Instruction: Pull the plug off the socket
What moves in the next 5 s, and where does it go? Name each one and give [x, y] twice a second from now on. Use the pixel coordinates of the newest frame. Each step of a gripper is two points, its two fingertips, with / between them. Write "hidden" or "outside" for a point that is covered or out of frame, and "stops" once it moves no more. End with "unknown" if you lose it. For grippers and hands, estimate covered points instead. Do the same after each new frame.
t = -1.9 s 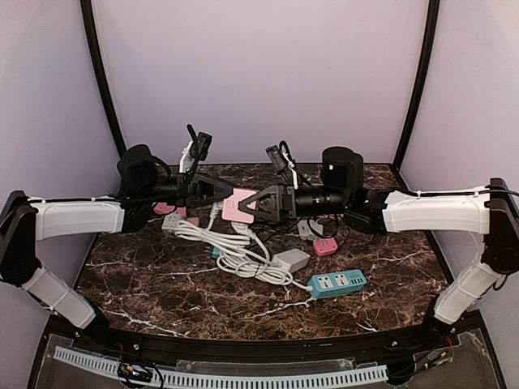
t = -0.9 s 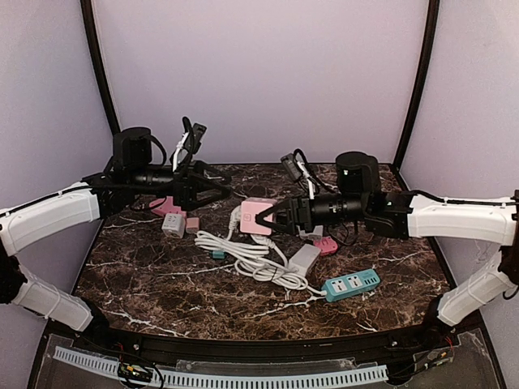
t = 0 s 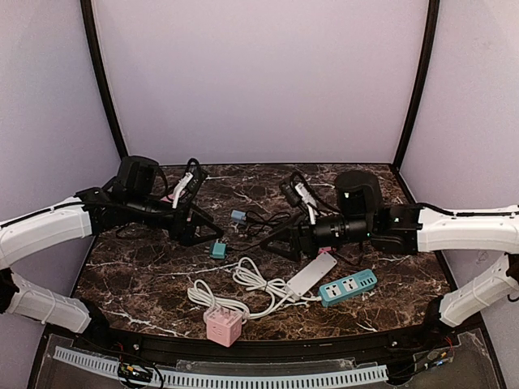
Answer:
pink cube socket: [224, 326] [224, 328] [224, 329] [227, 326] [234, 316] [241, 308] [240, 307] [239, 307] hidden [238, 306] [250, 277]
white plug with bundled cord: [212, 310] [211, 312] [211, 314] [216, 310] [228, 299] [239, 290] [239, 290] [240, 289] hidden hidden [248, 245]
teal power strip: [347, 287] [347, 289] [348, 289] [350, 289] [357, 289] [362, 289] hidden hidden [367, 291] [367, 291] hidden
robot's left gripper: [212, 221]/[222, 234] [190, 203]/[208, 206] [188, 200]/[207, 205] [188, 200]/[206, 205] [188, 203]/[206, 207] [184, 250]/[198, 241] [197, 255]/[211, 244] [198, 248]/[214, 238] [198, 250]/[213, 239] [197, 250]/[213, 241] [223, 205]/[238, 199]
robot's right gripper: [261, 246]/[269, 236] [226, 302]/[236, 290] [212, 323]/[221, 311] [215, 325]/[222, 315] [219, 317]/[220, 315] [239, 290]/[240, 288] [237, 290]/[252, 276] [228, 323]/[257, 298] [227, 321]/[251, 297] [230, 314]/[249, 296] [254, 279]/[273, 261]

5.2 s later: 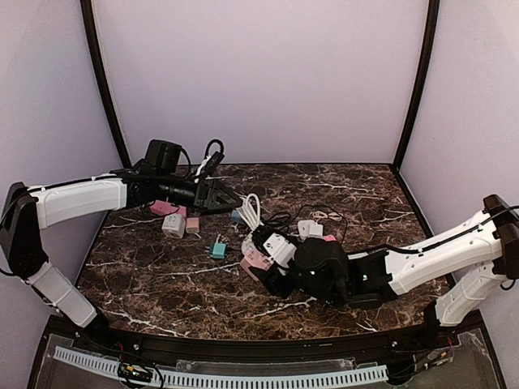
pink cube socket: [256, 263] [247, 270] [238, 280] [238, 280] [238, 279] [238, 278] [238, 278] [243, 266] [257, 248] [272, 244] [271, 251]
white plug with bundled cord: [248, 245] [245, 252] [242, 261] [242, 262] [242, 262] hidden hidden [246, 240] [249, 234] [254, 237] [251, 245]
robot's left gripper: [232, 209]/[242, 204] [236, 233]/[242, 230] [239, 236]/[244, 234] [217, 224]/[230, 223] [203, 210]/[220, 211] [201, 211]/[219, 212] [201, 211]/[219, 213] [202, 212]/[220, 213] [208, 198]/[217, 206] [223, 214]/[223, 245] [240, 242]/[240, 267]
robot's right gripper: [251, 266]/[270, 245] [251, 257]/[269, 234] [244, 230]/[244, 230] [243, 270]/[259, 254] [236, 301]/[258, 289] [234, 298]/[262, 286] [231, 291]/[257, 280] [239, 285]/[256, 277] [257, 254]/[270, 248] [278, 251]/[282, 251] [280, 259]/[281, 260]

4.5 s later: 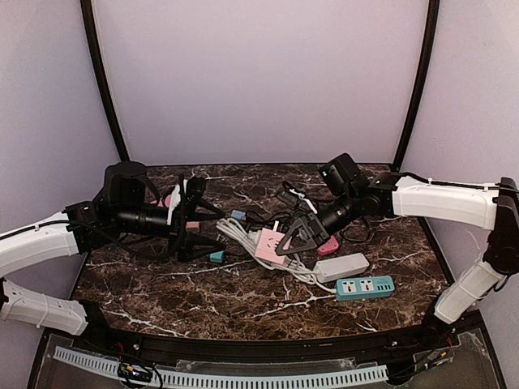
pink cube socket: [272, 246] [270, 251] [268, 257] [267, 263] [268, 268] [269, 270] [268, 262] [267, 253] [266, 246] [264, 240] [263, 238]
white plug with bundled cord: [254, 239] [251, 245] [248, 251] [246, 257] [247, 263] [248, 266] [248, 261] [248, 255] [247, 249] [245, 244] [245, 243]
white power strip: [341, 267] [339, 270] [337, 273] [336, 276] [336, 277] [337, 278] [338, 277] [338, 275] [338, 274] stops
robot's left gripper: [224, 217]/[225, 247] [241, 242]/[241, 266] [245, 244]/[246, 259] [244, 256]/[244, 264] [245, 261]/[245, 269] [246, 267]/[246, 274] [247, 269]/[247, 276] [244, 259]/[245, 264] [241, 247]/[244, 251] stops
robot's right gripper: [278, 252]/[282, 252] [279, 259]/[281, 261] [277, 266]/[278, 268] [274, 269]/[276, 273] [275, 274]/[278, 278] [277, 277]/[279, 280] [279, 276]/[281, 280] [271, 260]/[279, 264] [270, 239]/[292, 235] [248, 256]/[281, 248] [255, 251]/[276, 246]

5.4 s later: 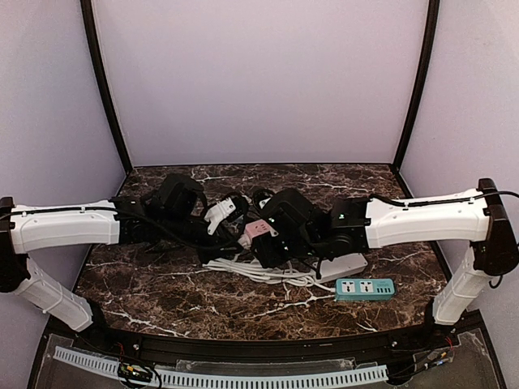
robot's left gripper: [238, 244]/[240, 248] [240, 240]/[242, 244] [238, 239]/[240, 243] [237, 242]/[240, 246] [241, 238]/[243, 242] [242, 240]/[244, 243] [239, 240]/[241, 244] [237, 234]/[243, 246] [239, 236]/[247, 255] [242, 244]/[246, 252] [244, 246]/[245, 249]

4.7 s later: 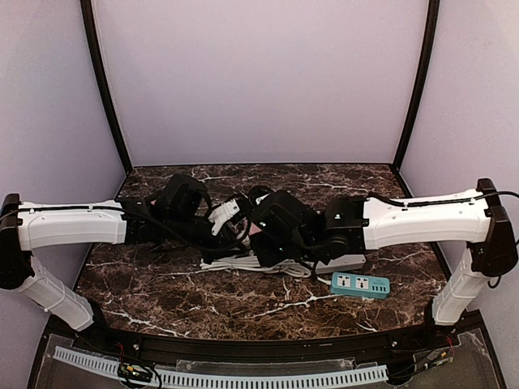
pink cube socket: [261, 232] [261, 231] [264, 230] [267, 226] [276, 223] [300, 214] [309, 215] [305, 218] [295, 216] [282, 212] [270, 208]
white plug with bundled cord: [245, 241] [245, 240] [247, 239] [242, 235] [237, 231] [214, 212] [217, 215] [236, 227] hidden hidden hidden
white plug with bundled cord: hidden hidden hidden hidden hidden [294, 228] [294, 230] [296, 236] [285, 233] [270, 227] [255, 222]
white power strip: [337, 262] [337, 261] [336, 260] [336, 260] [335, 260] [326, 260] [325, 263] [331, 267] [328, 271] [322, 274] [317, 277]
teal power strip: [360, 285] [360, 285] [358, 284] [358, 284] [358, 284] [344, 288] [340, 292] [347, 299] [344, 302] [337, 304] [330, 305]
small teal charger: hidden hidden hidden hidden hidden [216, 254] [218, 256] [220, 258] [214, 259] [206, 260] [198, 262]
robot's left gripper: [243, 246]/[245, 249] [244, 245]/[246, 249] [245, 247]/[246, 250] [242, 243]/[244, 246] [239, 240]/[241, 244] [207, 214]/[210, 216] [205, 224]/[211, 227] [190, 215]/[211, 224] [200, 183]/[214, 193] [232, 211]/[238, 236] [251, 222]/[260, 246]
robot's right gripper: [253, 245]/[274, 235] [254, 243]/[276, 235] [257, 247]/[277, 235] [256, 241]/[277, 233] [270, 234]/[291, 229] [297, 222]/[319, 219] [301, 226]/[322, 223] [299, 228]/[320, 224] [278, 232]/[296, 224] [274, 225]/[287, 226] [266, 213]/[275, 219]

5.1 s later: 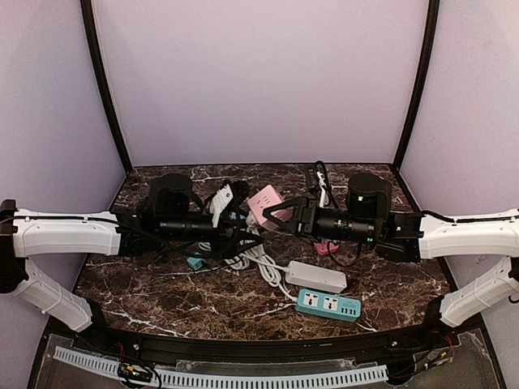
pink cube socket: [268, 207] [268, 213] [269, 219] [269, 225] [268, 225] stops
white plug with bundled cord: [252, 220] [252, 224] [251, 228] [251, 232] stops
white power strip: [315, 277] [314, 281] [312, 284] stops
robot's left gripper: [254, 220]/[262, 240] [261, 225]/[264, 231] [256, 236]/[257, 240] [254, 243]/[256, 246] stops
robot's right gripper: [265, 213]/[274, 220] [265, 213]/[274, 220] [274, 211]/[289, 221] [275, 231]/[304, 226] [258, 243]/[292, 230] [259, 242]/[288, 229] [260, 242]/[280, 231] stops

